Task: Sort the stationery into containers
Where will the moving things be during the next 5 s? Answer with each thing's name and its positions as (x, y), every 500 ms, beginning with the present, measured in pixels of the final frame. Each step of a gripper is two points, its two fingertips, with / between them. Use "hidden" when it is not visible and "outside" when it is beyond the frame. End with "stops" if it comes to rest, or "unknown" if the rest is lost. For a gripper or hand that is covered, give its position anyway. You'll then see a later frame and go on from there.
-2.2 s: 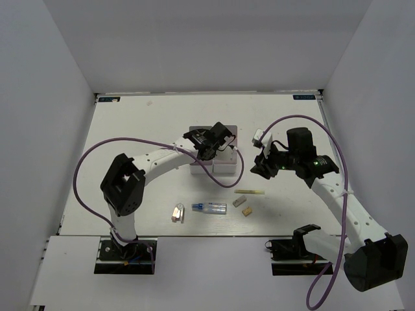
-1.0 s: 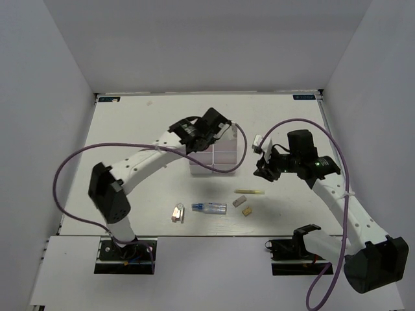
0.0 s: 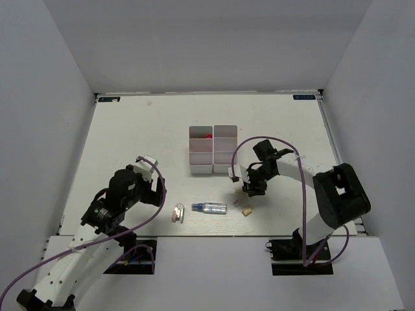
yellow highlighter pen: (250, 192) (248, 189) (235, 166) (203, 142) (190, 136) (193, 140) (198, 145) stops
robot's left gripper: (146, 182)/(165, 190) (146, 182)/(165, 191) (146, 183)/(165, 191) (148, 183)/(166, 191) (149, 185)/(167, 192) (149, 185)/(167, 192) (150, 185)/(168, 192) (158, 189)/(166, 193) (163, 195)/(177, 202) (162, 200)/(179, 207) (169, 200)/(186, 204)
robot's right gripper: (249, 196)/(247, 186) (245, 189)/(245, 188) (234, 169)/(234, 168) (199, 142)/(199, 142) (186, 134)/(186, 134) (192, 134)/(192, 133) (197, 144)/(197, 139) (198, 142)/(198, 139) (208, 145)/(211, 132) (246, 156)/(246, 156) (253, 159)/(254, 158)

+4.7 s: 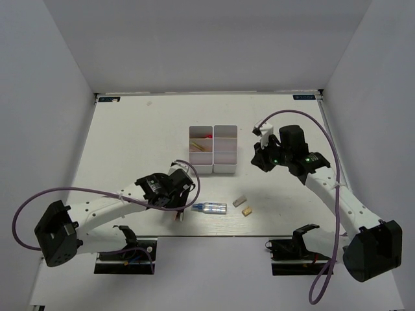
small pink stapler: (178, 213) (178, 213) (178, 212) (190, 190) (218, 151) (227, 149) (224, 150) hidden hidden hidden hidden
robot's left gripper: (162, 199)/(179, 205) (170, 203)/(187, 207) (175, 209)/(182, 210) (187, 190)/(194, 192) (224, 139)/(229, 142) (225, 147)/(229, 152) (224, 150)/(226, 156) (226, 142)/(228, 149) (228, 137)/(230, 144) (229, 138)/(231, 145) (224, 142)/(226, 148)
robot's right gripper: (252, 161)/(253, 160) (254, 158)/(255, 157) (256, 158)/(257, 157) (257, 157)/(257, 157) (258, 159)/(258, 159) (258, 160)/(259, 159) stops

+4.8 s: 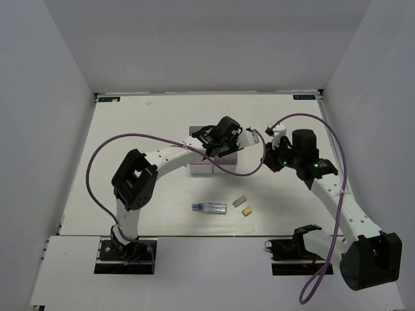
robot's left gripper: (225, 142)/(227, 148) (223, 136)/(228, 149) (225, 136)/(228, 142) (173, 142)/(194, 149) (153, 186)/(172, 191) stops
robot's right gripper: (262, 159)/(262, 159) (261, 159)/(262, 159) (257, 163)/(264, 157) (251, 189)/(252, 182) (247, 202)/(243, 194) (245, 204)/(241, 197) (242, 201)/(238, 192) (239, 195)/(239, 194) (234, 156)/(235, 155) (229, 158)/(230, 157) (227, 158)/(227, 157)

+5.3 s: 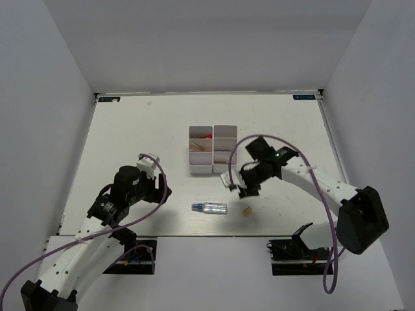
robot's left gripper: (155, 185)/(171, 190) (156, 186)/(171, 191) (156, 186)/(171, 191) (156, 186)/(171, 191) (156, 187)/(171, 192) (157, 187)/(172, 192) (172, 195)/(172, 195) (202, 194)/(207, 214) (216, 195)/(216, 211) (215, 201)/(216, 214) (216, 202)/(216, 209)
robot's right gripper: (239, 198)/(234, 187) (253, 222)/(244, 211) (248, 216)/(244, 210) (238, 188)/(237, 187) (224, 154)/(225, 153) (224, 159)/(225, 150) (223, 158)/(225, 149) (245, 178)/(249, 165) (260, 180)/(267, 168) stops

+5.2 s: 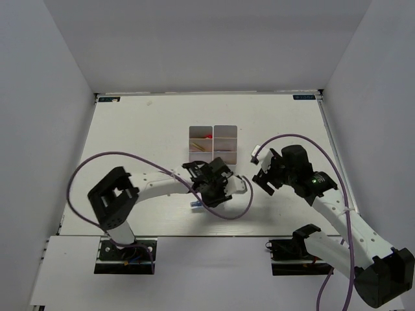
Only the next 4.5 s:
clear bottle with blue cap: (207, 203) (203, 176) (200, 152) (201, 144) (205, 148) (206, 151) (206, 155) hidden hidden hidden
robot's left gripper: (214, 198)/(216, 205) (193, 154)/(198, 158) (197, 135)/(201, 138) (205, 138)/(208, 141) (208, 141)/(211, 145) (209, 145)/(212, 150) (210, 148)/(213, 154) (209, 151)/(212, 157) (208, 150)/(213, 158) (200, 136)/(212, 152)
robot's right gripper: (259, 183)/(269, 166) (262, 179)/(262, 179) (261, 181)/(261, 180) (259, 183)/(262, 179) (259, 184)/(262, 179) (259, 185)/(262, 180) (259, 186)/(262, 180) (259, 186)/(261, 181) (259, 187)/(262, 180) (256, 190)/(266, 173)

